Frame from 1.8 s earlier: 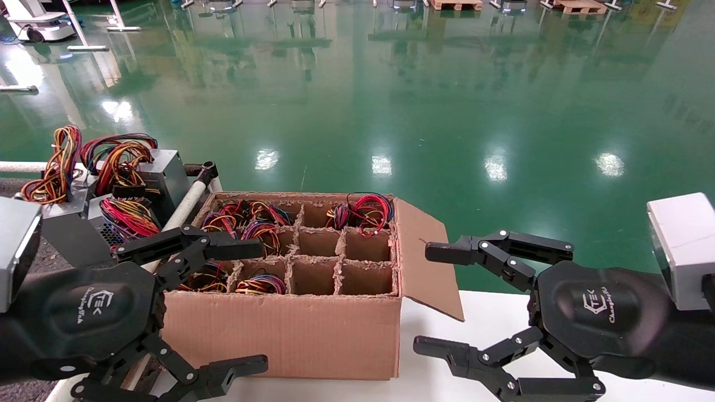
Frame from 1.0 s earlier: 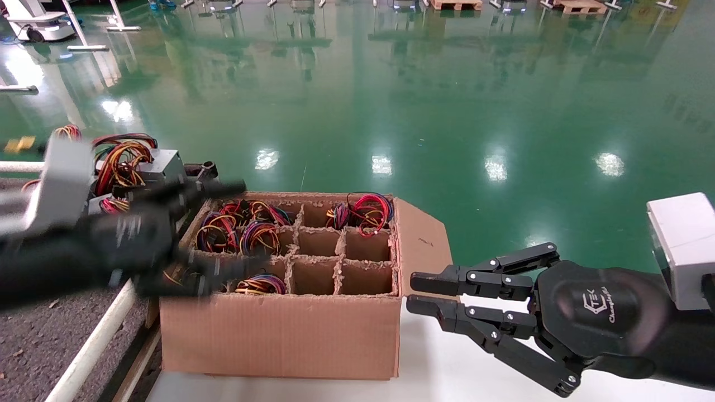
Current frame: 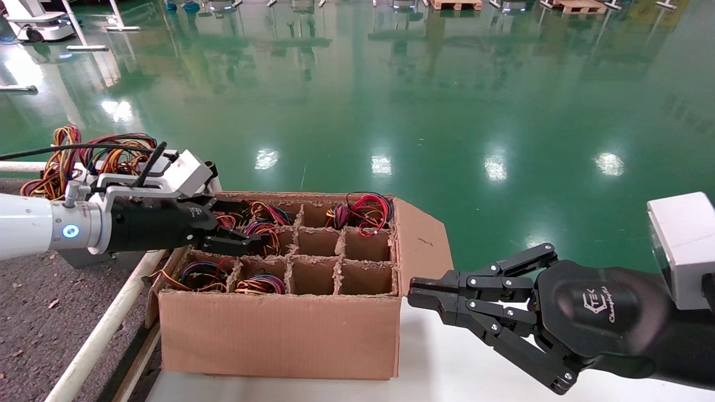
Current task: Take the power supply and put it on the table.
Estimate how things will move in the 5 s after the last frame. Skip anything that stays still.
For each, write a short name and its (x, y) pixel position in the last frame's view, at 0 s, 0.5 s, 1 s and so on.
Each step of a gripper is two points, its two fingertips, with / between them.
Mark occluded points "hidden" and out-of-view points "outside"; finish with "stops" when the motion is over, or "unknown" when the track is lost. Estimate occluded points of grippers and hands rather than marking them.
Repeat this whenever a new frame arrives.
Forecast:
gray power supply with colored cables: (267, 252) (267, 252) (267, 252) (266, 247) (265, 233) (241, 180) (182, 95) (106, 119) (31, 142) (2, 174) hidden
robot's left gripper: (278, 228)/(255, 201) (280, 232)/(260, 209) (282, 234)/(269, 219) (278, 229)/(274, 225) (271, 187)/(269, 186) (228, 63)/(226, 61) outside outside outside outside outside
robot's right gripper: (444, 283)/(445, 278) (445, 292)/(447, 269) (451, 313)/(455, 254) (459, 327)/(463, 245) stops

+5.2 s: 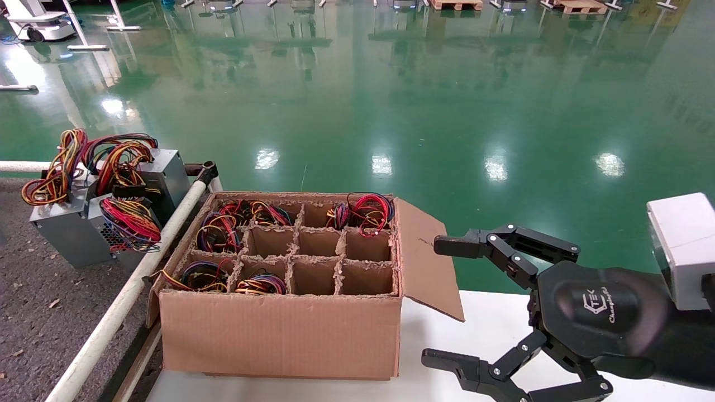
robot's left gripper: outside outside outside (1, 134)/outside (3, 137)/outside (9, 134)/outside (13, 56)/outside outside (122, 13)/outside (188, 74)/(144, 31) (244, 177)/(218, 122)

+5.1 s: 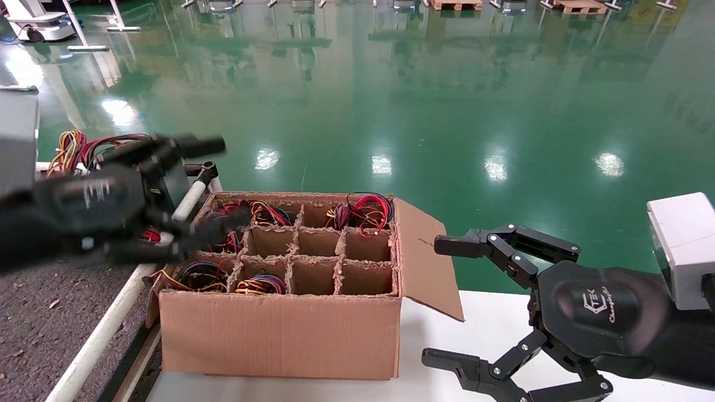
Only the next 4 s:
robot's left gripper: (253, 206)/(231, 146) (269, 353)/(269, 258) (269, 349)/(268, 255) (269, 340)/(267, 248) stops

